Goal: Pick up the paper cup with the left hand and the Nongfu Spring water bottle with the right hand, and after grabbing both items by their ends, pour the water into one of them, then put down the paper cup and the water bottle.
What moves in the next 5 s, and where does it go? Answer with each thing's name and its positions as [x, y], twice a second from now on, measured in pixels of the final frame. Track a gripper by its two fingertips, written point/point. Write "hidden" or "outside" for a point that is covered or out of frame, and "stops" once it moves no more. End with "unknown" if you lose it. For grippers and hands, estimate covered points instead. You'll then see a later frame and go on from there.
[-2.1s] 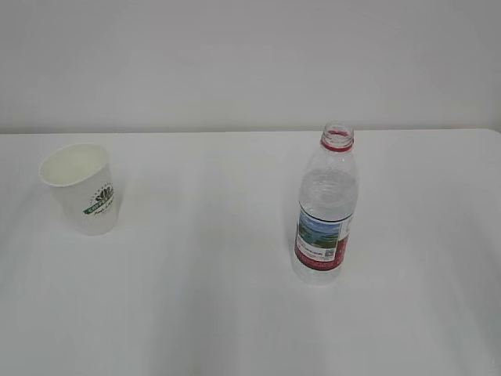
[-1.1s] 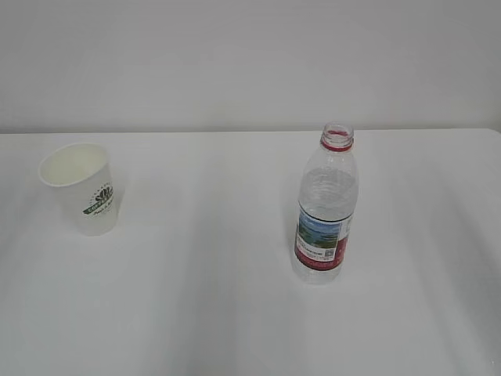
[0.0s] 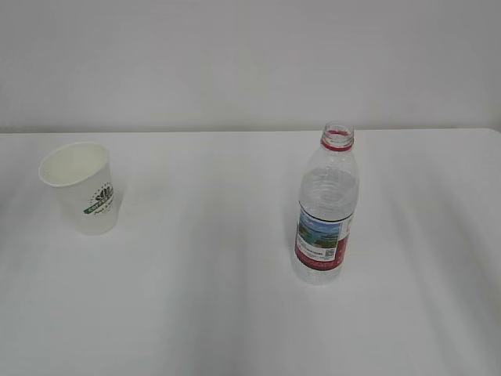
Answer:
robot's left gripper: outside outside outside outside outside/[7, 137] [3, 182]/[36, 188] [12, 218]/[44, 223] [13, 228]/[45, 233] [19, 230]/[50, 235] stops
robot's right gripper: outside outside [496, 40]/outside [485, 67]/outside [472, 128]/outside [463, 159]/outside [439, 197]/[483, 180] [411, 245]/[449, 230] [383, 276]/[415, 252] [364, 252]/[397, 221] [349, 264]/[378, 233]

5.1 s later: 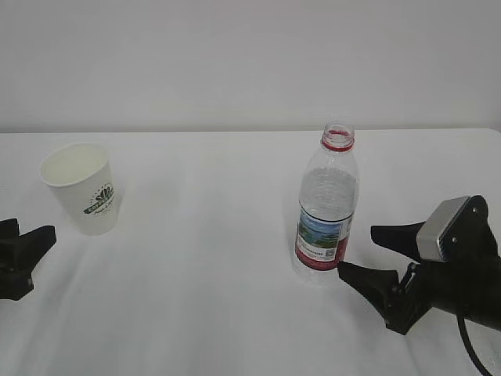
clear water bottle with red label: [326, 207] [326, 207] [326, 207] [326, 207] [326, 207] [326, 205] [327, 203] [329, 200] [331, 196] stops
robot's right gripper: [344, 269]/[371, 237] [340, 269]/[365, 240] [341, 268]/[364, 240] [330, 252]/[358, 222] [321, 244]/[346, 214] [309, 232]/[334, 202] [306, 234]/[330, 206] [302, 236]/[325, 209] [300, 226]/[323, 200] [303, 223]/[321, 202] [303, 222]/[321, 202]

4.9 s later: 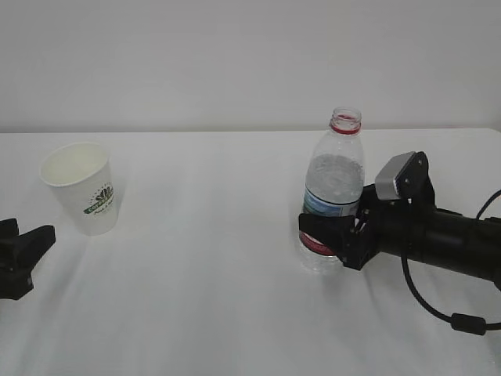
clear water bottle with red label: [332, 193] [333, 191] [333, 191] [335, 189] [339, 183] [347, 177] [373, 175] [400, 179] [417, 189] [425, 195] [433, 198]
robot's right gripper: [303, 222]/[321, 202] [304, 220]/[322, 201] [304, 220]/[322, 201] [306, 217]/[324, 199] [310, 209]/[329, 194] [316, 204]/[337, 189] [333, 192]/[357, 182] [371, 203]/[401, 196] [380, 205]/[411, 196] [389, 216]/[421, 208] [388, 219]/[420, 209]

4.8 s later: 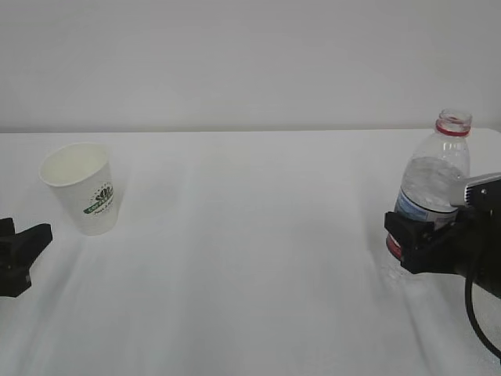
clear water bottle with red label: [427, 200] [441, 194] [454, 190] stops
robot's left gripper: [13, 228]/[44, 233] [13, 228]/[44, 233] [12, 228]/[44, 233] [7, 219]/[41, 222] [28, 211]/[72, 216] [55, 215]/[95, 221] [61, 226]/[100, 231] [67, 214]/[107, 220] [74, 201]/[113, 205] [77, 184]/[115, 188] [79, 184]/[113, 188]
robot's right gripper: [391, 221]/[423, 213] [405, 215]/[440, 208] [419, 211]/[456, 203] [416, 212]/[452, 203] stops

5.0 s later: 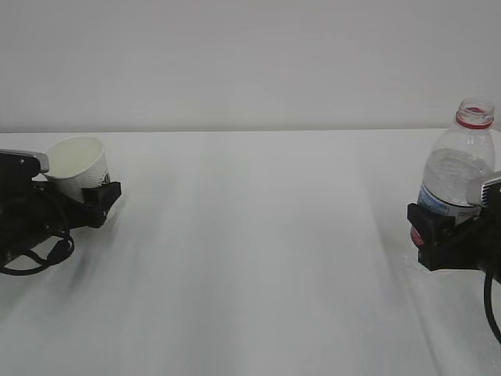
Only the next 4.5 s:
white paper cup with green logo: [83, 179] [92, 182] [105, 189] [147, 205] [197, 222] [238, 214] [282, 237] [289, 253] stops
clear water bottle with red label: [452, 190] [452, 190] [452, 190] [452, 190] [452, 190] [452, 190] [452, 190] [454, 191] [464, 194] [474, 197]
robot's left gripper: [79, 184]/[113, 188] [86, 186]/[116, 190] [107, 192]/[133, 201] [142, 202]/[165, 215] [200, 222]/[222, 242] [242, 211]/[263, 237] [288, 235]/[309, 268] [294, 251]/[313, 288] stops
robot's right gripper: [415, 213]/[451, 203] [415, 213]/[451, 203] [415, 213]/[451, 203] [415, 213]/[451, 203] [415, 213]/[451, 203] [415, 213]/[451, 203] [415, 213]/[451, 203] [415, 213]/[451, 203] [419, 208]/[456, 197] [432, 226]/[471, 215]

